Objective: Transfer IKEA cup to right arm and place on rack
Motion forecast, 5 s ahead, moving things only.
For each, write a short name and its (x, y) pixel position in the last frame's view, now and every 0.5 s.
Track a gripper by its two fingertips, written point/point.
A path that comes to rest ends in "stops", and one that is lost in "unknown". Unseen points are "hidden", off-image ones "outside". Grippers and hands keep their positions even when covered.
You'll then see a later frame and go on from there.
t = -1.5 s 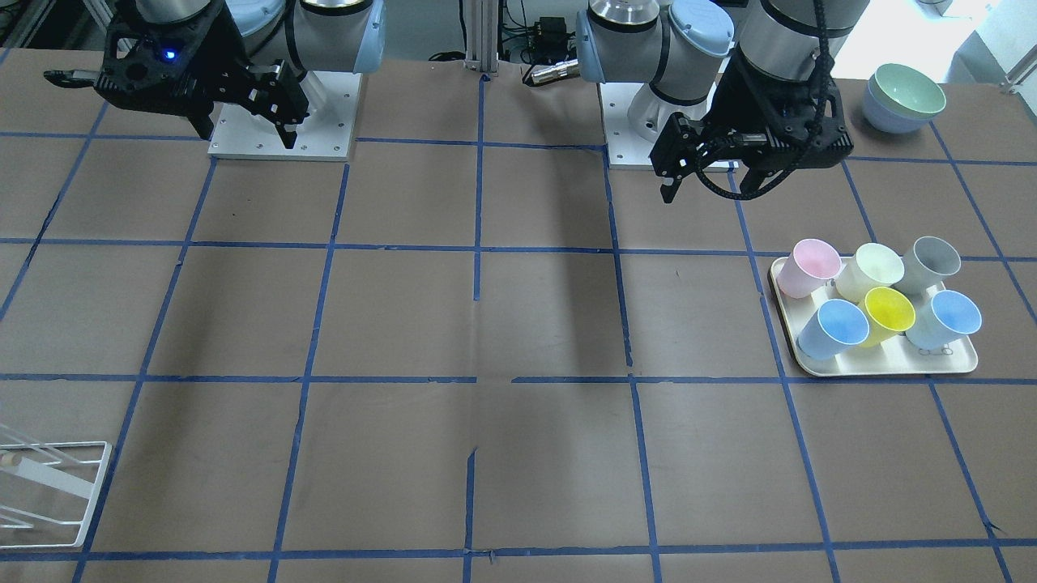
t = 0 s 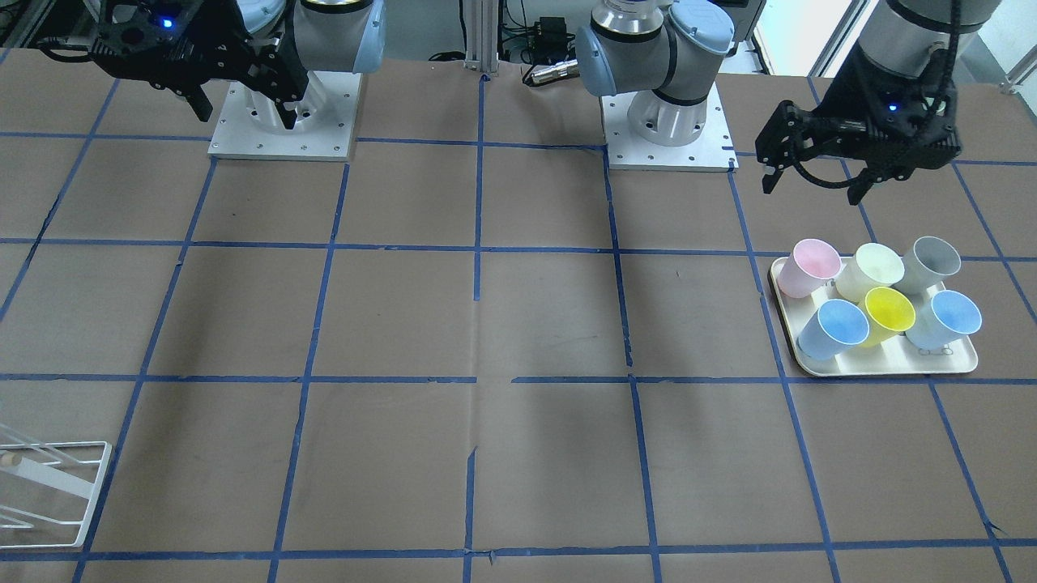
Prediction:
robot's left gripper: (842, 200)/(764, 190) (927, 208)/(851, 188) (952, 227)/(888, 203) (929, 251)/(875, 229) (928, 267)/(882, 248) (924, 273)/(880, 254) (911, 273)/(871, 255) (900, 275)/(867, 259) (893, 277)/(867, 264) (884, 273)/(881, 271) (895, 263)/(894, 262)

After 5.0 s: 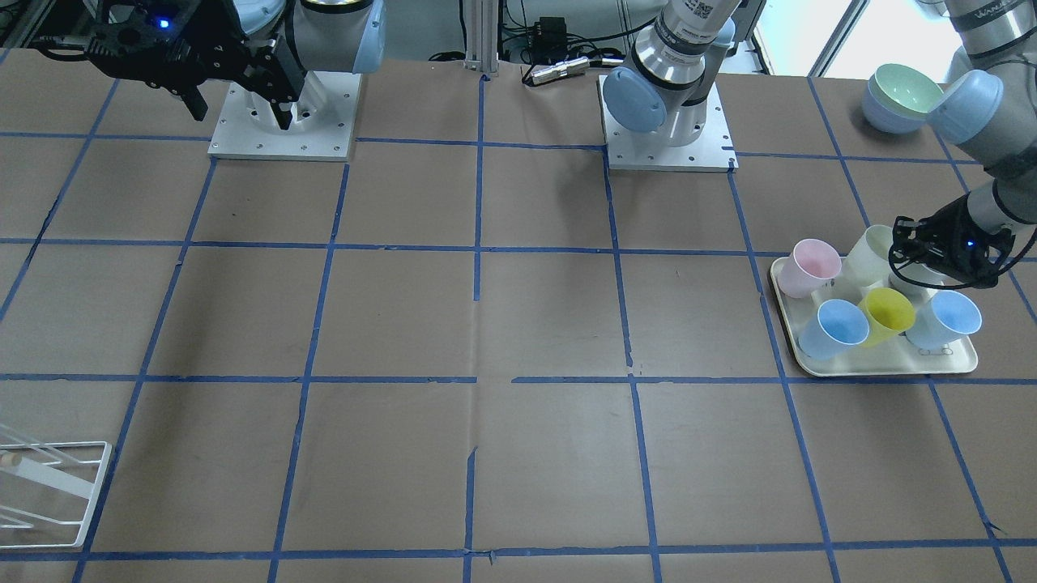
white plastic cup: (868, 258) (822, 229) (775, 201) (712, 169) (601, 122) (533, 76) (488, 46) (472, 38) (455, 29) (446, 24) (446, 23)
robot's left gripper: (894, 263)/(893, 263) (920, 222)/(919, 221) (868, 192)/(867, 192) (728, 186)/(728, 185) (608, 141)/(607, 140) (520, 86)/(519, 84) (475, 47)/(475, 45) (458, 40)/(457, 38) stops
robot's right gripper: (284, 125)/(207, 117) (285, 124)/(209, 115) (287, 120)/(211, 112) (314, 117)/(240, 117) (401, 77)/(346, 109) (381, 23)/(368, 80) (349, 22)/(375, 85) (356, 9)/(387, 86) (382, 6)/(408, 83) outside/(420, 70) outside/(425, 56)

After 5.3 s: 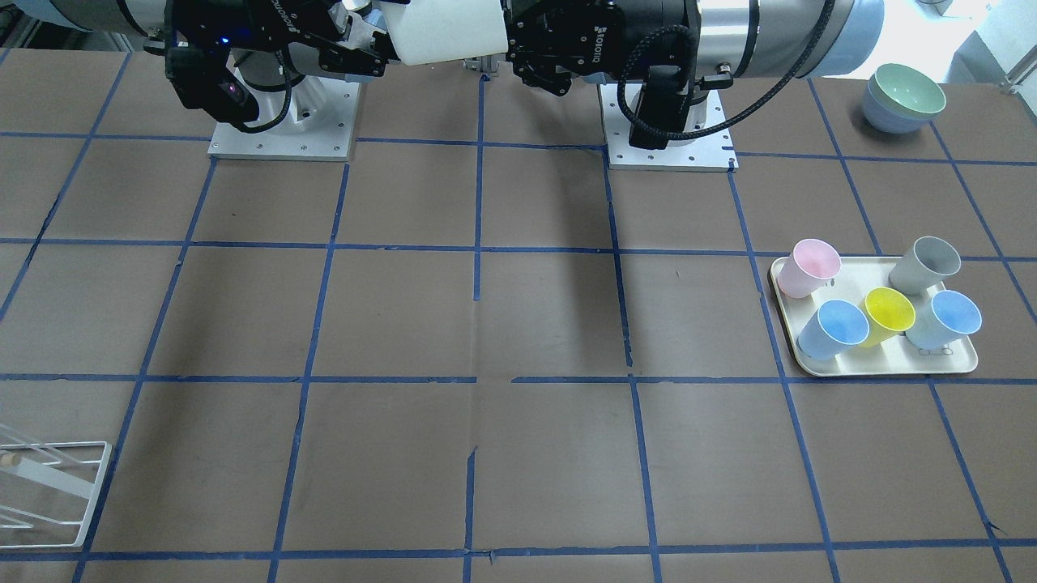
white plastic cup: (446, 23) (432, 28) (407, 41) (359, 71) (303, 106) (233, 149) (164, 196) (95, 256) (25, 317) (10, 346) (0, 371)
robot's left gripper: (457, 38)/(456, 36) (456, 40)/(456, 38) (467, 57)/(459, 11) (496, 87)/(472, 31) (574, 165)/(527, 137) (682, 198)/(618, 192) (737, 195)/(666, 200) (740, 189)/(664, 188) stops
robot's right gripper: outside/(429, 51) (414, 2)/(428, 49) (368, 15)/(390, 64) (303, 55)/(328, 98) (297, 97)/(287, 128) (258, 133)/(223, 154) (173, 181)/(118, 195) (77, 235)/(11, 242) (17, 299)/outside outside outside

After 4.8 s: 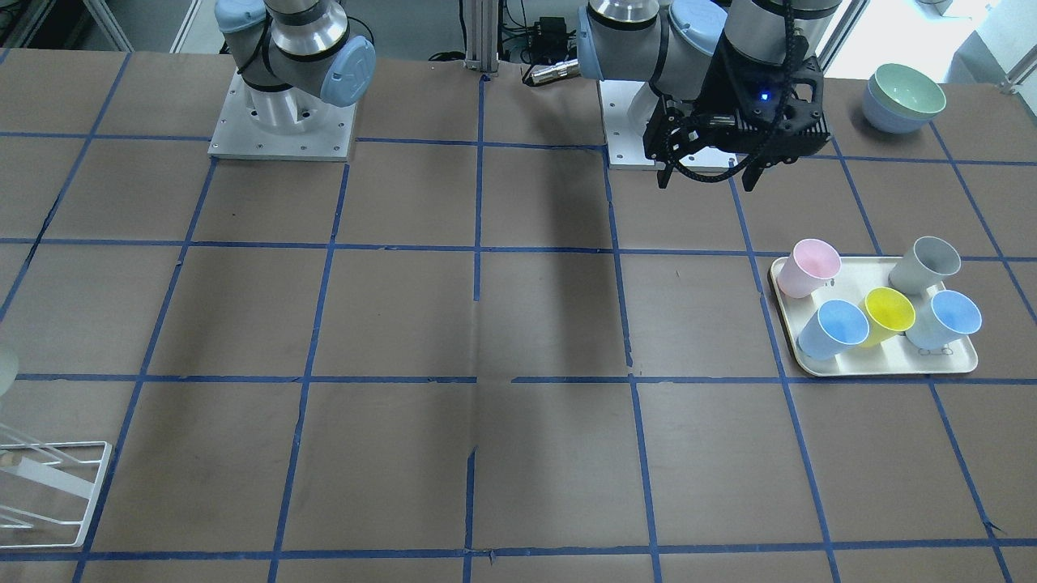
white plastic cup: (0, 366) (1, 382) (1, 398) (5, 409) (13, 414) (20, 416) stops
robot's right gripper: outside outside outside outside (0, 408)/outside (10, 410)/outside (22, 409)/outside (26, 410)/outside (17, 382)/outside (59, 243)/outside (159, 167)/(80, 161)

